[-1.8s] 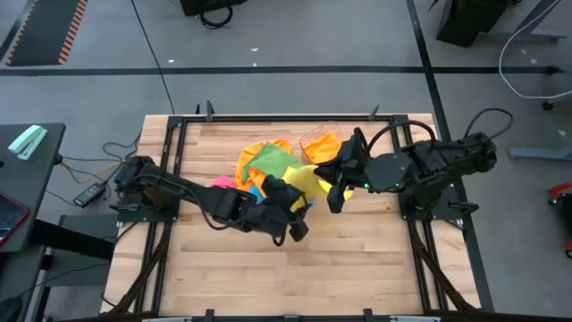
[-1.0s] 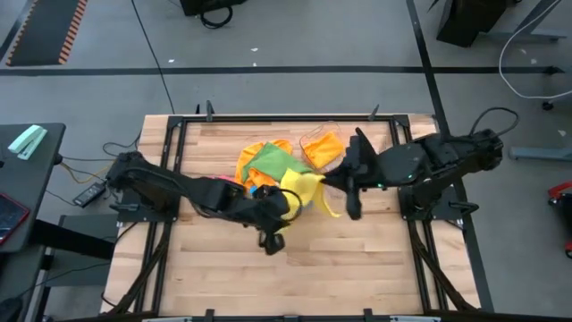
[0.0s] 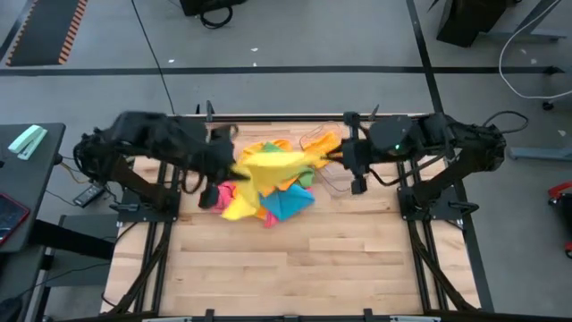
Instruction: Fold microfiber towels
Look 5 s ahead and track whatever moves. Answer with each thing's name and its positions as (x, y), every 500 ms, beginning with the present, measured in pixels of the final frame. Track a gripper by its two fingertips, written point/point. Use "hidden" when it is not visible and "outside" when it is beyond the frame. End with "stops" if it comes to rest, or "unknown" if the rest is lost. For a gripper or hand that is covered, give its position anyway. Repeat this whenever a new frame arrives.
yellow microfiber towel: (267, 174) (287, 221) (307, 256) (321, 273) (323, 272) (323, 270) (323, 269) (322, 267) (321, 265) stops
robot's left gripper: (252, 183)/(251, 186) (284, 278)/(284, 279) (309, 320)/(309, 320) (297, 316)/(297, 316) (287, 290)/(287, 292) (284, 277)/(284, 278) (285, 268)/(285, 269) (285, 265)/(285, 267) (286, 257)/(287, 258) (282, 251)/(283, 254) (279, 244)/(282, 255)
robot's right gripper: (322, 162)/(322, 161) (346, 227)/(345, 226) (377, 267)/(376, 267) (361, 258)/(361, 258) (352, 252)/(352, 252) (346, 244)/(346, 243) (343, 236)/(343, 235) (350, 238)/(350, 237) (350, 237)/(350, 236) (347, 237)/(347, 237) (352, 234)/(351, 225)

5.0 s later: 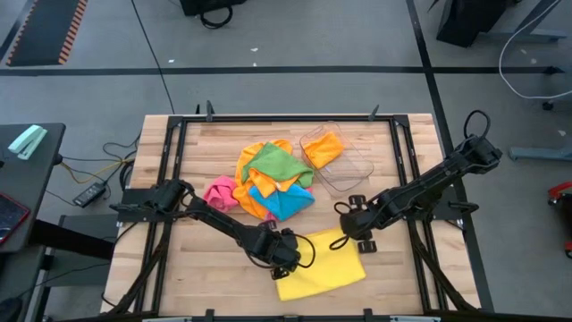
yellow microfiber towel: (318, 264) (318, 264) (320, 262) (321, 256) (323, 247) (322, 249) (321, 253) stops
robot's left gripper: (279, 244)/(282, 255) (286, 246)/(287, 257) (296, 249)/(295, 257) (298, 250)/(298, 255) (291, 267)/(287, 274) (289, 259)/(278, 268) (289, 263)/(285, 266) (307, 280)/(307, 281) (303, 275)/(303, 276) (296, 272)/(296, 272) (298, 264)/(298, 265)
robot's right gripper: (352, 234)/(351, 225) (356, 248)/(356, 237) (348, 269)/(348, 258) (359, 240)/(354, 231) (352, 220)/(352, 210) (340, 239)/(342, 232) (340, 263)/(341, 258) (342, 287)/(342, 274) (330, 298)/(330, 282) (338, 302)/(336, 287) (337, 298)/(332, 284)

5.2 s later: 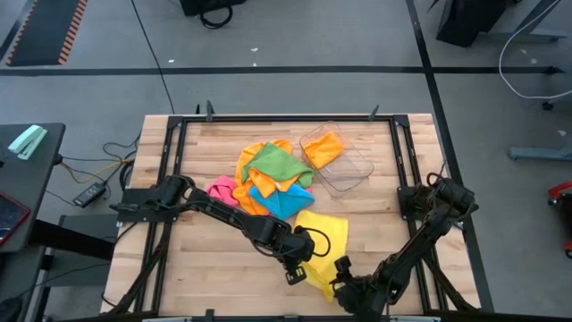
yellow microfiber towel: (321, 252) (321, 250) (321, 250) (325, 260) (328, 276) stops
robot's left gripper: (296, 262)/(297, 263) (295, 259)/(295, 259) (295, 259)/(295, 259) (295, 274)/(295, 275) (299, 294)/(299, 294) (299, 284)/(299, 285) (303, 274)/(303, 275) (304, 273)/(304, 275) (304, 272)/(304, 275) (300, 272)/(301, 276) (309, 279)/(309, 286)
robot's right gripper: (334, 296)/(330, 284) (328, 301)/(324, 289) (322, 296)/(321, 288) (335, 304)/(335, 303) (342, 313)/(341, 312) (344, 297)/(344, 296) (345, 293)/(345, 292) (350, 297)/(351, 289) (340, 293)/(340, 282) (334, 287)/(335, 279) (333, 286)/(334, 278)

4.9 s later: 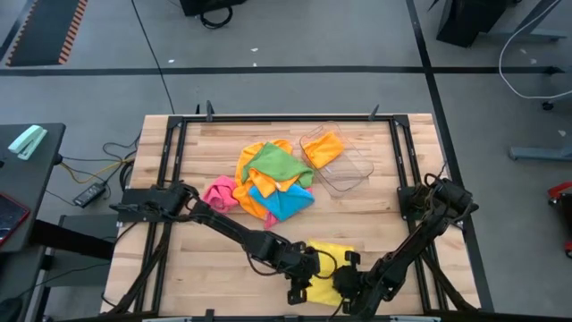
robot's left gripper: (309, 280)/(310, 288) (302, 274)/(302, 281) (301, 276)/(301, 283) (300, 281)/(299, 288) (294, 284)/(285, 295) (295, 281)/(288, 289) (299, 284)/(299, 285) (304, 278)/(304, 279) (303, 276)/(303, 277) (299, 271)/(299, 272) (297, 272)/(297, 274)
robot's right gripper: (334, 286)/(334, 278) (338, 287)/(338, 279) (351, 288)/(350, 279) (354, 302)/(349, 292) (352, 304)/(344, 291) (350, 305)/(343, 291) (341, 307)/(334, 291) (332, 295)/(329, 279) (351, 305)/(346, 291) (344, 305)/(337, 291) (342, 304)/(337, 293)

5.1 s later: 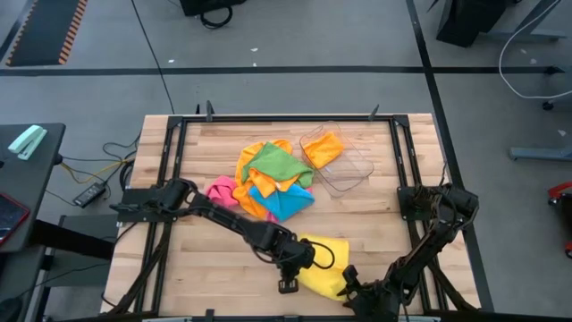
yellow microfiber towel: (323, 267) (320, 264) (321, 276) (321, 281) (321, 282) (322, 284) (323, 286) (325, 288) (326, 286) (327, 282) (327, 269)
robot's left gripper: (296, 273)/(296, 275) (292, 273)/(292, 274) (292, 288)/(292, 289) (286, 290)/(283, 299) (304, 284)/(304, 299) (313, 267)/(313, 279) (310, 272)/(309, 281) (306, 277)/(305, 282) (302, 286)/(302, 289) (306, 289)/(306, 290) (312, 287)/(312, 287)
robot's right gripper: (342, 302)/(337, 292) (340, 294)/(339, 293) (343, 304)/(343, 304) (345, 306)/(345, 306) (344, 305)/(344, 304) (345, 303)/(342, 299) (357, 319)/(350, 308) (347, 294)/(343, 285) (335, 269)/(334, 264) (333, 254)/(333, 251) (331, 238)/(331, 235)

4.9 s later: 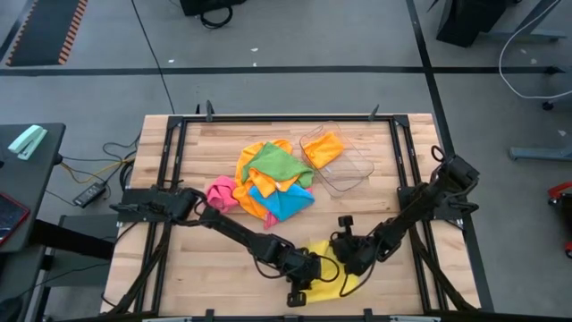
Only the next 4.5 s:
yellow microfiber towel: (327, 271) (327, 261) (324, 260) (322, 260) (321, 260) (321, 258) stops
robot's left gripper: (311, 288)/(311, 289) (302, 266)/(302, 268) (298, 261)/(300, 268) (294, 258)/(295, 268) (297, 254)/(298, 262) (292, 247)/(294, 254) (296, 239)/(297, 245) (310, 222)/(313, 231) (303, 232)/(304, 238) (304, 238)/(304, 239)
robot's right gripper: (332, 241)/(331, 238) (330, 237)/(330, 235) (332, 236)/(331, 233) (338, 243)/(338, 236) (341, 240)/(345, 226) (339, 235)/(340, 230) (344, 232)/(344, 231) stops

